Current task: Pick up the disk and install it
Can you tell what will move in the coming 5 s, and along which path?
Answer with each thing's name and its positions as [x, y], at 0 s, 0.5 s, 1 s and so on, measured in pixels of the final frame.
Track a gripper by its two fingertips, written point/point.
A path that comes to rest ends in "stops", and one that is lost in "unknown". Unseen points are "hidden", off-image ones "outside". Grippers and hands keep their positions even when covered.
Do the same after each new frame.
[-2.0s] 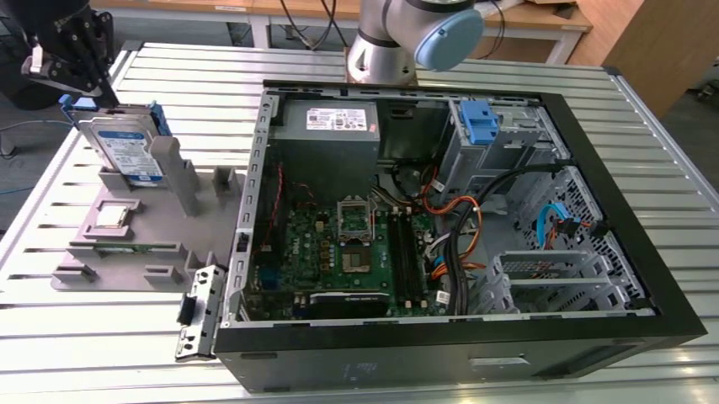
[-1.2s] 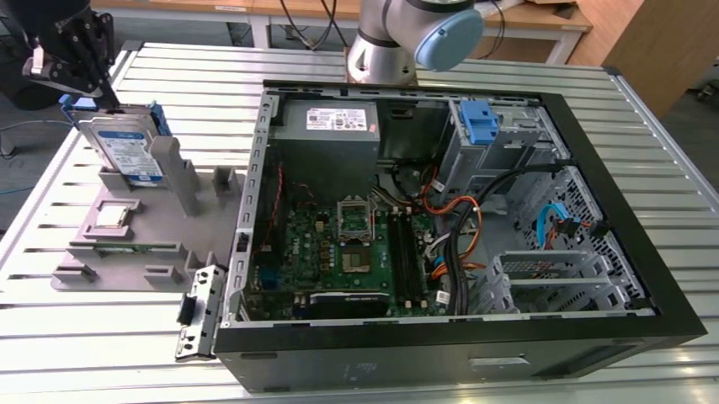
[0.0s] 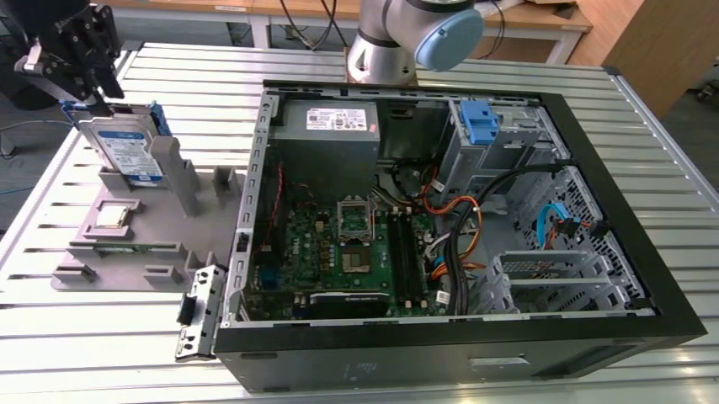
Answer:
gripper: [115, 100]/[105, 114] [117, 95]/[101, 117] [117, 96]/[101, 118] [117, 97]/[103, 120] [118, 100]/[104, 123] [120, 105]/[107, 128] [123, 110]/[111, 133] [125, 114]/[113, 136] stops

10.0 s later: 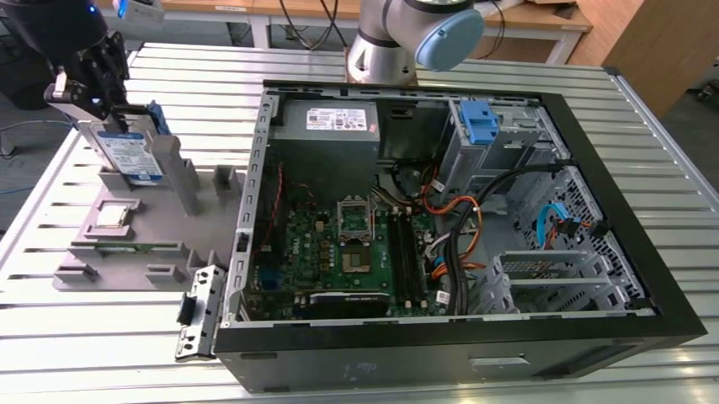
hard disk in blue caddy: [126, 143] [123, 139] [120, 133] [117, 126] [109, 113] [102, 100] [101, 98] stops
gripper: [126, 119]/[119, 132] [124, 115]/[117, 129] [121, 109]/[113, 122] [115, 99]/[107, 112] [108, 86]/[100, 99] [100, 71]/[91, 84] [98, 68]/[89, 81] stops

